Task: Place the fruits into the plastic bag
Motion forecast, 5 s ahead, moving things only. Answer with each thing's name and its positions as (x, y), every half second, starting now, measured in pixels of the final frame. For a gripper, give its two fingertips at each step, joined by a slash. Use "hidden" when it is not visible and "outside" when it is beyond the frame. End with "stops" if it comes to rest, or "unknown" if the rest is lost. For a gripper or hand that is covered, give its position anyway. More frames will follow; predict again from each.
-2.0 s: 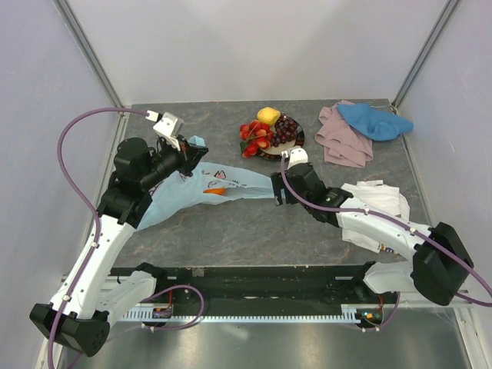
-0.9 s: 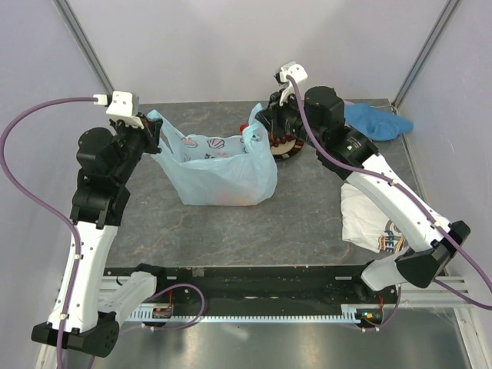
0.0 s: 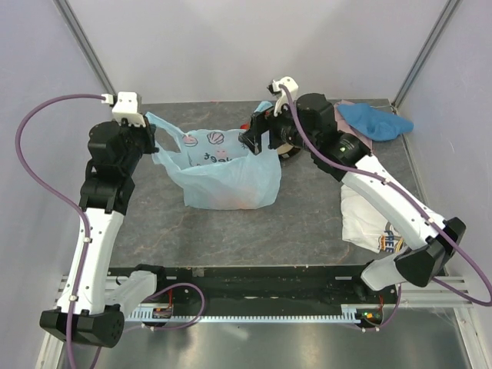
light blue plastic bag: (221, 168) (200, 160) (197, 162) (196, 160) (196, 160) (196, 160) (196, 160) (196, 161) (196, 161) (197, 162) (196, 169)
bunch of dark red grapes: hidden (284, 130) (284, 130) (284, 130) (283, 130) (283, 130) (283, 130) (284, 130) (290, 138) (300, 136) (298, 105)
orange fruit: (241, 198) (225, 184) stops
robot's left gripper: (154, 125)/(154, 125) (123, 120)/(123, 120) (114, 133)/(114, 133) (113, 134)/(113, 134) (113, 134)/(113, 134) (114, 133)/(114, 133) (114, 133)/(114, 133) (115, 134)/(115, 134) (115, 134)/(115, 134) (117, 133)/(117, 133) (131, 130)/(131, 130)
robot's right gripper: (240, 137)/(263, 124) (273, 92)/(296, 86) (277, 121)/(297, 123) (284, 140)/(298, 142) (286, 130)/(296, 133) (285, 129)/(293, 132) (286, 134)/(293, 136) (290, 135)/(290, 135) (293, 130)/(293, 130) (303, 128)/(303, 128) (313, 97)/(313, 97)

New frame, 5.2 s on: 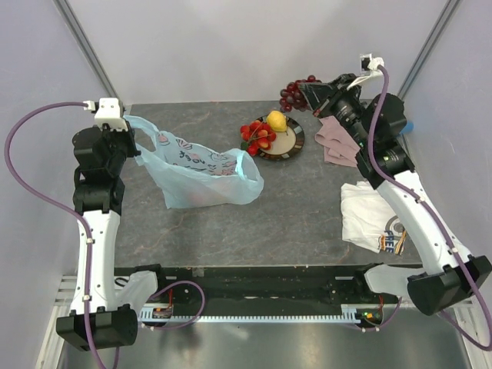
bunch of dark red grapes: (298, 94) (208, 123) (179, 153) (168, 162) (180, 149) (196, 135) (188, 156) (188, 167) hidden hidden hidden
robot's right gripper: (301, 85)/(301, 85) (199, 118)/(199, 118) (182, 141)/(182, 141) (167, 149)/(167, 149) (176, 136)/(176, 136) (195, 120)/(195, 120) (195, 143)/(195, 143) (187, 167)/(187, 167) (196, 177)/(197, 176) (192, 180)/(201, 173) (178, 179)/(189, 168)

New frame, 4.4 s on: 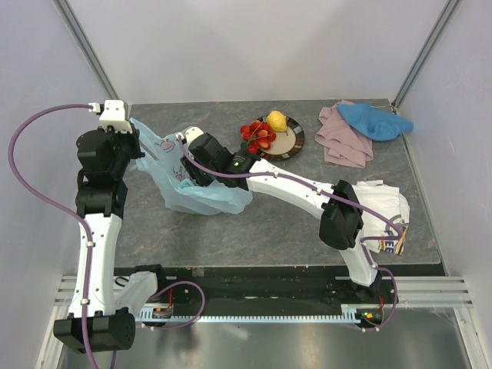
bunch of red lychees with leaf: (258, 137) (258, 137) (258, 137) (258, 138) (257, 138) (257, 139) (256, 139) (256, 139) (255, 139) (253, 144) (245, 140)
robot's right gripper: (192, 180)/(201, 173) (182, 183)/(193, 174) (202, 133)/(215, 121) (248, 131)/(262, 129) (250, 123)/(263, 125) (247, 127)/(258, 130) (245, 132)/(254, 134) (246, 132)/(250, 134) (247, 135)/(247, 135) (245, 132)/(245, 132) (247, 118)/(247, 118)

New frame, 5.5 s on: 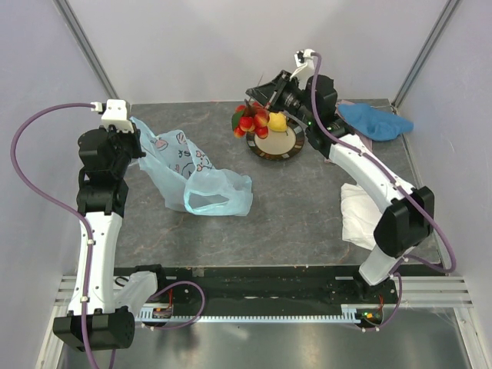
bunch of red lychees with leaf: (251, 120) (209, 131) (189, 149) (179, 158) (192, 147) (195, 149) (194, 174) (201, 175) (200, 179) stops
robot's right gripper: (248, 92)/(248, 92) (203, 94)/(203, 94) (162, 112)/(162, 112) (154, 125)/(154, 125) (185, 120)/(185, 120) (186, 124)/(186, 124) (174, 151)/(174, 151) (206, 167)/(206, 167) (199, 177)/(199, 177) (193, 183)/(202, 180) (184, 183)/(196, 177)

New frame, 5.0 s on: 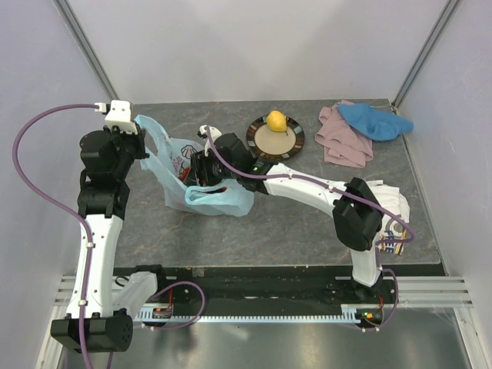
yellow lemon: (277, 121) (277, 121) hidden (277, 121) (277, 121) (277, 121) (277, 121) (277, 121) (280, 122) (264, 83) (209, 115)
robot's right gripper: (184, 184)/(197, 178) (173, 160)/(183, 151) (225, 128)/(241, 124) (262, 129)/(281, 127) (270, 129)/(291, 124) (270, 128)/(290, 121) (270, 130)/(289, 121) (270, 129)/(284, 121) (274, 130)/(289, 123) (257, 90)/(276, 82) (193, 138)/(208, 126)

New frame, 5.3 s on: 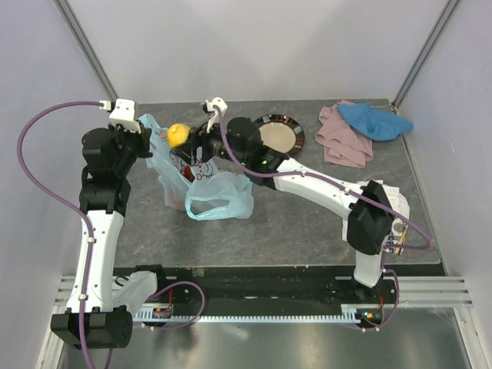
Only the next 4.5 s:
yellow lemon: (179, 135) (169, 143) (174, 147) hidden (185, 172) (186, 167) stops
robot's right gripper: (173, 150)/(187, 139) (162, 151)/(179, 142) (174, 170)/(192, 161) (195, 182)/(213, 173) (191, 184)/(214, 171) (186, 172)/(208, 157) (204, 182)/(223, 156) (199, 229)/(214, 198) (205, 214)/(218, 190) (213, 148)/(213, 148)

